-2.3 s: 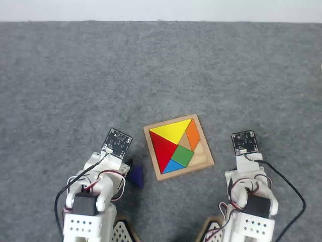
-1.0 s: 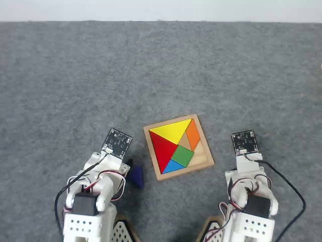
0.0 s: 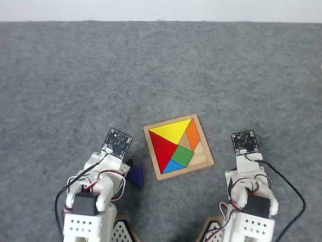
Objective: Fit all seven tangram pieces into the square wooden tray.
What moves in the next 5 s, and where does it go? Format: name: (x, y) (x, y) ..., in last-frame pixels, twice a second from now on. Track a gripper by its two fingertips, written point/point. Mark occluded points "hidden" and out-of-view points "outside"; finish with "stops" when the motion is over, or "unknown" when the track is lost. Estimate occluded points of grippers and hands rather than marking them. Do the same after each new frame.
purple triangle tangram piece: (134, 175) (134, 175) (134, 175) (134, 175) (134, 175) (134, 173) (134, 171) (135, 168) (134, 166) (134, 165) (135, 161)
left gripper: (127, 159)/(131, 161) (127, 159)/(131, 161) (127, 159)/(131, 161) (124, 155)/(128, 157) (111, 156)/(117, 165) (120, 159)/(126, 173) (126, 158)/(132, 172) (131, 158)/(137, 171) (132, 157)/(138, 171) (131, 157)/(137, 170) (135, 151)/(141, 161)
right gripper: (237, 165)/(242, 164) (237, 165)/(241, 164) (236, 165)/(240, 164) (220, 167)/(225, 165) (223, 170)/(228, 168) stops

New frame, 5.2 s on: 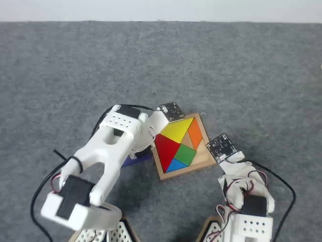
purple triangle tangram piece: (136, 158) (135, 158) (134, 158) (139, 157) (162, 148) hidden (182, 148) stops
left gripper: (138, 146)/(143, 156) (132, 148)/(137, 158) (132, 151)/(137, 161) (137, 152)/(142, 163) (158, 143)/(163, 153) (182, 135)/(187, 144) (184, 138)/(185, 148) (180, 141)/(178, 152) (176, 137)/(174, 149) (168, 130)/(168, 140) (165, 135)/(165, 143)
right gripper: (226, 170)/(230, 168) (226, 170)/(230, 168) (226, 170)/(230, 168) (226, 170)/(230, 168) (230, 169)/(234, 167) (240, 167)/(245, 166) (245, 166)/(250, 165) (245, 165)/(249, 165) stops

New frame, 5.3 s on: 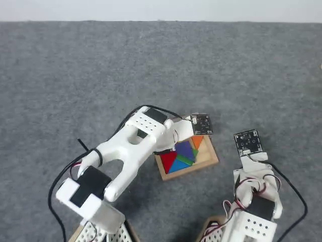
purple triangle tangram piece: (184, 149) (187, 150) (187, 151) (190, 152) (193, 155) hidden hidden hidden (202, 154) stops
left gripper: (165, 146)/(165, 152) (170, 143)/(170, 148) (170, 152)/(170, 158) (181, 144)/(181, 149) (187, 149)/(187, 154) (192, 150)/(192, 154) (197, 151)/(197, 155) (182, 131)/(184, 135) (154, 99)/(158, 102) (112, 109)/(117, 110) (93, 148)/(98, 149)
right gripper: (243, 165)/(248, 164) (241, 165)/(245, 164) (240, 165)/(245, 164) (240, 165)/(245, 164) (240, 165)/(245, 164) (240, 165)/(245, 164) (240, 165)/(245, 164) (241, 165)/(245, 164) (241, 165)/(245, 164) (240, 162)/(244, 161) (231, 163)/(236, 161)

